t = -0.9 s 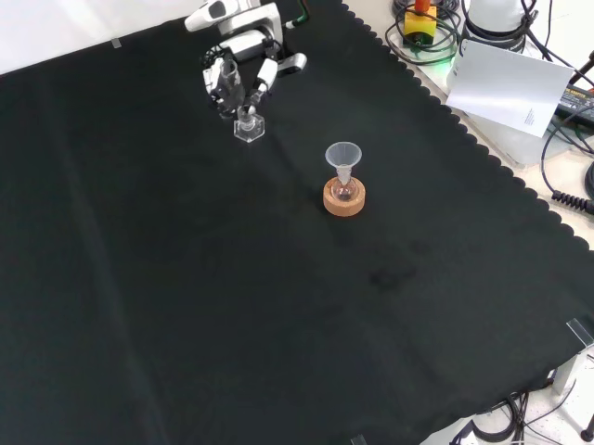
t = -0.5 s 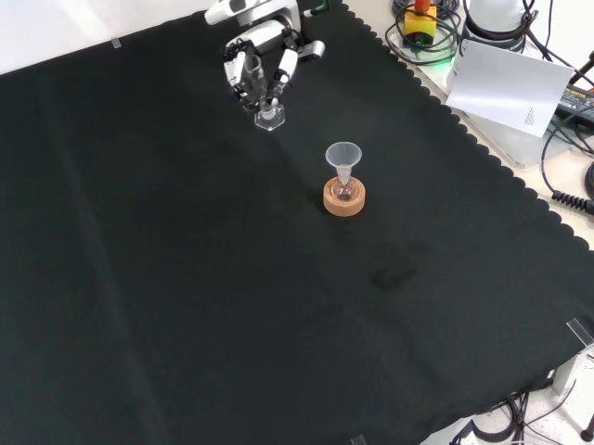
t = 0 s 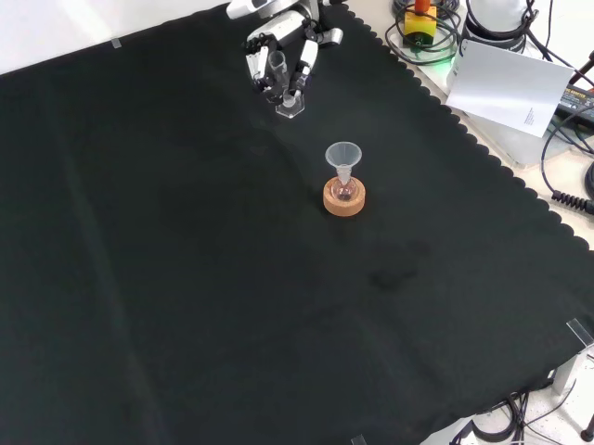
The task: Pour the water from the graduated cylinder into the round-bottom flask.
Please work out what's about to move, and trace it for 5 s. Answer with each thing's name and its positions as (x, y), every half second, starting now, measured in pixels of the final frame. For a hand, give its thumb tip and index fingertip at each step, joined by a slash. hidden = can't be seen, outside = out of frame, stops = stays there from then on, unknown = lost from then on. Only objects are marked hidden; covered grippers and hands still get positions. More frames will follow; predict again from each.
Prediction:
clear graduated cylinder: (284, 85) (305, 83) (318, 84) (329, 86) (333, 97) (335, 100) (336, 105) (336, 110) (337, 114) (337, 113) (335, 109)
white five-fingered robot hand: (291, 93)/(274, 93) (314, 94)/(297, 95) (330, 96)/(310, 101) (343, 99)/(321, 107) (348, 107)/(327, 117) (349, 109)/(329, 120) (349, 111)/(329, 124) (350, 113)/(329, 128) (350, 115)/(329, 132) (350, 113)/(329, 130) (348, 108)/(327, 126)

